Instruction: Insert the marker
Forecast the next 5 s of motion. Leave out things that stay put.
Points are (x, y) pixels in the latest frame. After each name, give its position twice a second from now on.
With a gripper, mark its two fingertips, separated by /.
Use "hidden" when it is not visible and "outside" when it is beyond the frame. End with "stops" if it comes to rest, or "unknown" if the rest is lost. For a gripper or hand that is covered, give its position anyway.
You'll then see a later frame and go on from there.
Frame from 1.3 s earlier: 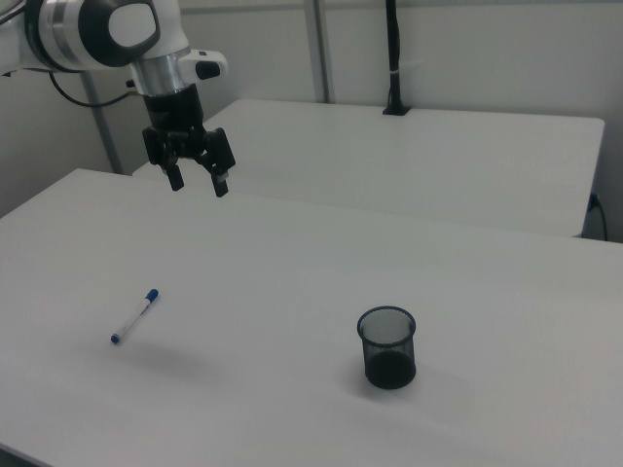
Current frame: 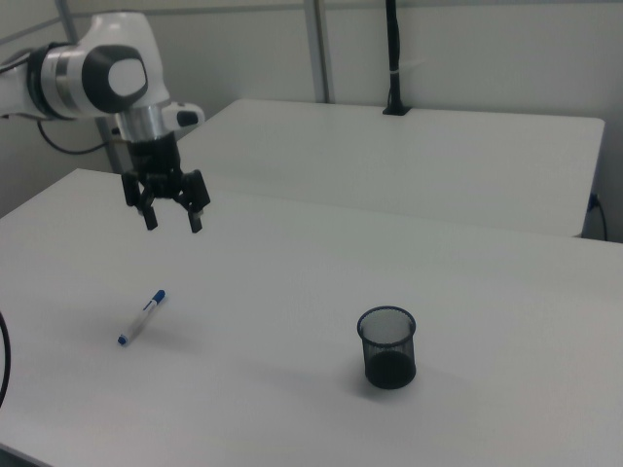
blue and white marker: (142, 317) (145, 318) (145, 318) (144, 318) (154, 315) (226, 297) (314, 277) (369, 272) (382, 290) (389, 313) (389, 337)
gripper: (197, 231)/(156, 229) (178, 267)/(138, 266) (174, 293)/(141, 290) (167, 306)/(149, 304) (166, 304)/(160, 304) (228, 254)/(222, 252) (335, 228)/(328, 226) (405, 251)/(397, 249) (407, 268)/(400, 265) (411, 275)/(386, 267) (339, 251)/(297, 244)

